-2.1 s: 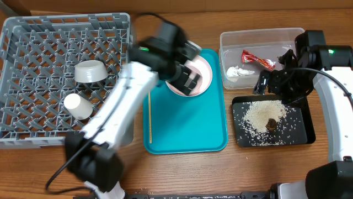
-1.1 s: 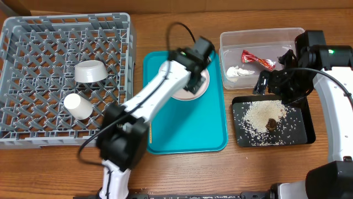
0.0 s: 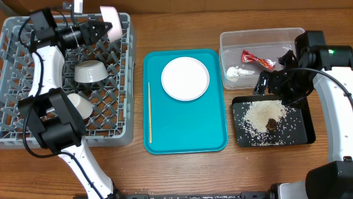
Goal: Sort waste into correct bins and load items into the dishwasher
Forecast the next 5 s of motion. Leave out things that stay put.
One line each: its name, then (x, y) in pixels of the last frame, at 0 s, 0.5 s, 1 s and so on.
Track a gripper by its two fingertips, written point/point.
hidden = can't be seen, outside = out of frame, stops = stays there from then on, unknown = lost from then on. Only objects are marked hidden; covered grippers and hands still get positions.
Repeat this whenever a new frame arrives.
pink bowl: (111, 24) (100, 34) (94, 39) (94, 39) (94, 39) (92, 40) hidden hidden (102, 25) (100, 37) (96, 45)
robot's left gripper: (111, 25)/(111, 25) (85, 40)/(86, 34) (75, 52)/(75, 42) (92, 22)/(118, 22) (102, 38)/(128, 44) (102, 48)/(114, 50) (111, 48)/(112, 48) (106, 26)/(106, 26) (103, 25)/(103, 25) (90, 37)/(89, 36) (62, 51)/(57, 41)

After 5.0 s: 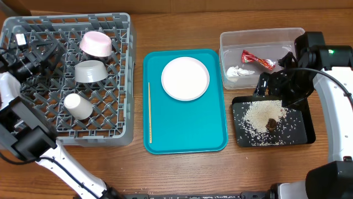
wooden chopstick: (149, 113) (149, 113) (149, 113) (149, 113) (149, 113) (149, 113) (152, 113) (157, 112) (141, 91) (116, 65) hidden
robot's left gripper: (62, 51)/(58, 41) (57, 47)/(74, 34) (140, 58)/(169, 62) (156, 99)/(184, 97) (154, 110)/(180, 103) (151, 119)/(177, 114) (150, 122)/(175, 119) (161, 123)/(162, 123) (150, 102)/(151, 102) (115, 82)/(115, 82) (110, 81)/(127, 79)

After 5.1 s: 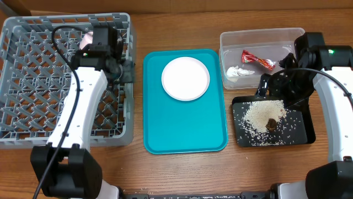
pale pink plate: (185, 78) (185, 78) (185, 79) (183, 79) (177, 79) (164, 72) (135, 54) (127, 61) (121, 69) stops
robot's left gripper: (116, 74)/(135, 73) (177, 72)/(197, 84) (185, 96)/(194, 104) (186, 100)/(191, 104) (189, 103)/(189, 103) (186, 67)/(186, 67) (141, 47)/(141, 47) (135, 54)/(135, 54) (111, 68)/(127, 56) (107, 77)/(132, 72) (103, 78)/(133, 81)
robot's right gripper: (256, 98)/(284, 106) (256, 98)/(284, 106) (256, 98)/(284, 106) (256, 98)/(284, 107) (256, 98)/(284, 107) (256, 99)/(284, 107) (256, 99)/(284, 107) (256, 99)/(284, 107) (256, 98)/(284, 107) (243, 71)/(270, 75) (248, 76)/(276, 79)

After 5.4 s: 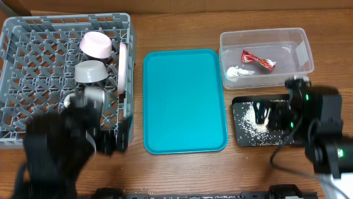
robot's left gripper: (96, 108)/(131, 118) (99, 146)/(133, 155) (99, 147)/(133, 157) (99, 148)/(133, 157) (99, 148)/(133, 157) (99, 148)/(133, 157) (99, 148)/(133, 157) (97, 132)/(132, 142) (108, 118)/(139, 126) (111, 112)/(140, 119) (112, 114)/(141, 121)
robot's right gripper: (254, 105)/(284, 107) (256, 115)/(286, 117) (258, 107)/(289, 109) (260, 97)/(291, 93) (249, 114)/(278, 108) stops

